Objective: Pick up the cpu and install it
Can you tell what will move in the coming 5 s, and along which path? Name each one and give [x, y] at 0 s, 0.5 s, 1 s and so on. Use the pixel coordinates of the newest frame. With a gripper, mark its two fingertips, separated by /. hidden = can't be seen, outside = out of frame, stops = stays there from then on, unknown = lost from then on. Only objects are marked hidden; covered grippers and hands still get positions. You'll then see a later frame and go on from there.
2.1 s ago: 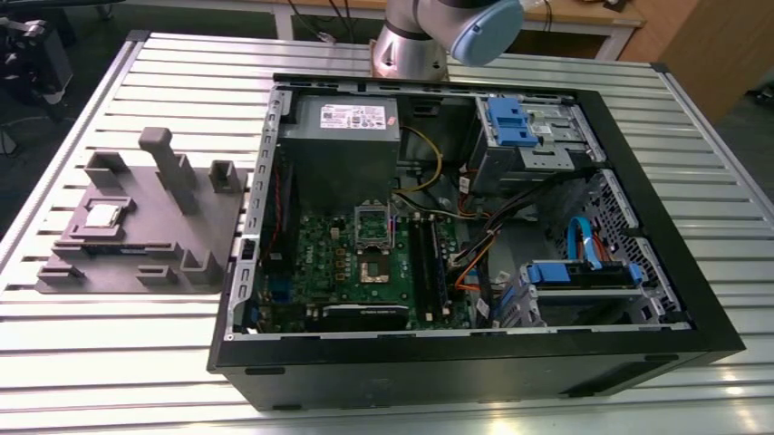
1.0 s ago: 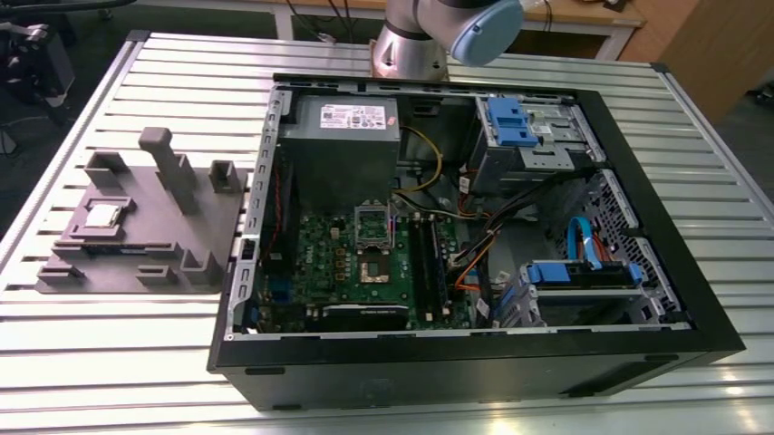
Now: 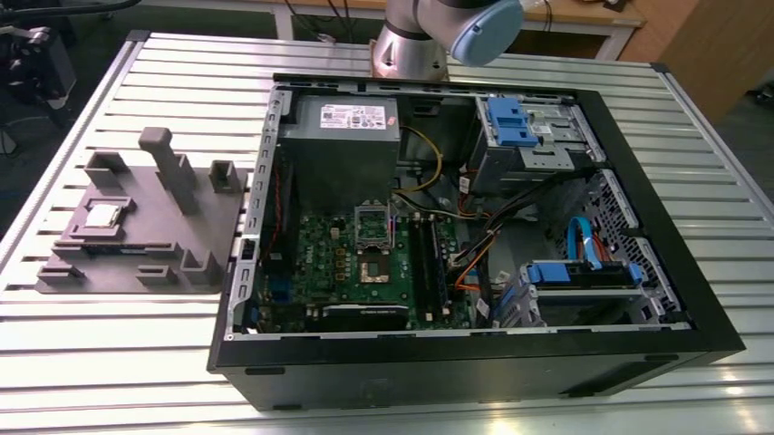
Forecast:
gripper: [71, 136]/[17, 136] [73, 138]/[19, 138] [74, 139]/[20, 140] [75, 141]/[21, 141] [76, 142]/[23, 143] [77, 144]/[24, 144] [78, 145]/[26, 146] [80, 147]/[27, 147] stops

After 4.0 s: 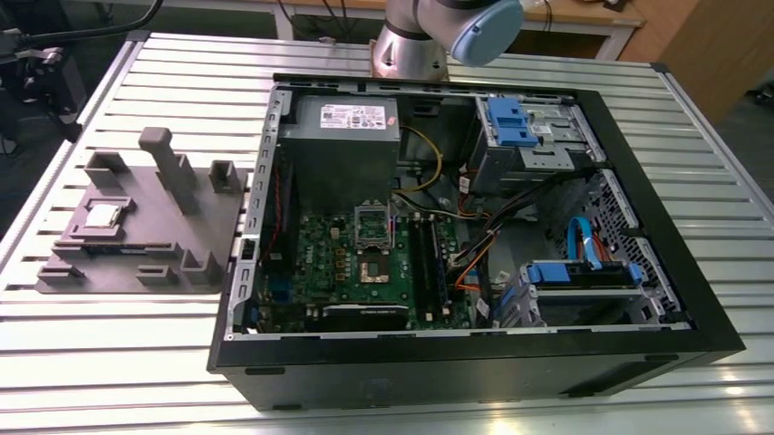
gripper: [81, 148]/[28, 149] [82, 150]/[30, 150] [83, 151]/[31, 152] [84, 153]/[32, 153] [86, 156]/[34, 156] [87, 164]/[35, 165] [89, 172]/[38, 173] [93, 178]/[43, 179] [97, 184]/[47, 186] [100, 188]/[50, 190] [101, 188]/[52, 191]

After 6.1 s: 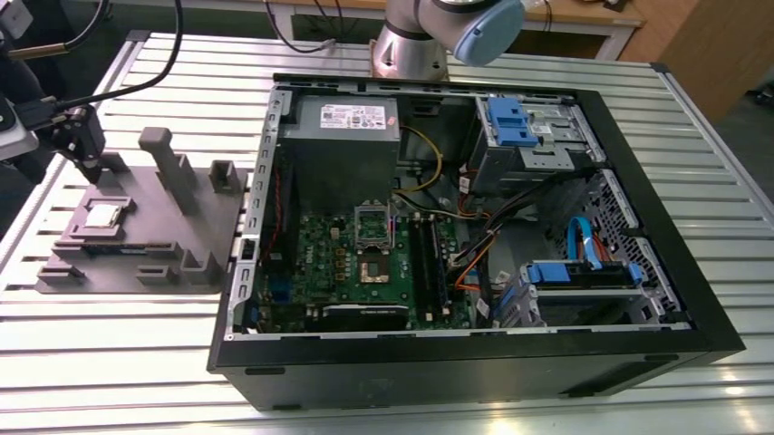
gripper: [102, 188]/[53, 191] [105, 192]/[57, 195] [109, 197]/[61, 199] [112, 202]/[66, 204] [115, 205]/[69, 207] [116, 207]/[71, 209] [120, 212]/[75, 213] [123, 216]/[79, 218] [127, 220]/[83, 222] stops

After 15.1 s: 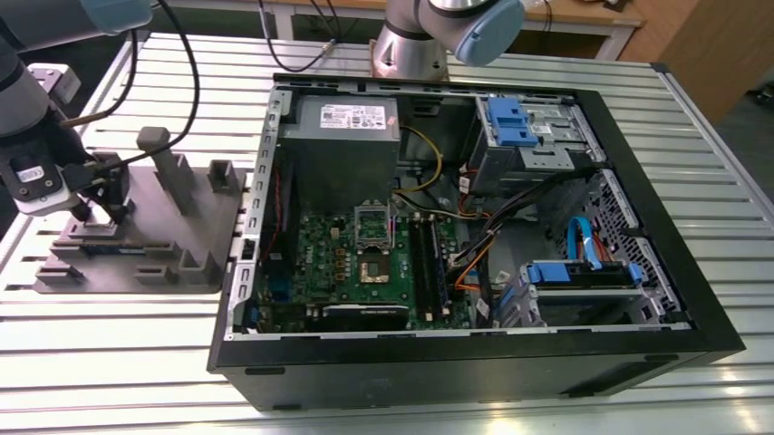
silver cpu chip: [100, 214] [98, 211] [95, 209] [93, 207] [93, 206] [92, 205] [92, 204] stops
gripper: [126, 226]/[97, 226] [125, 225]/[96, 225] [122, 221]/[93, 221] [121, 220]/[92, 220] [121, 220]/[92, 220] [121, 219]/[91, 219] [120, 218]/[90, 218] stops

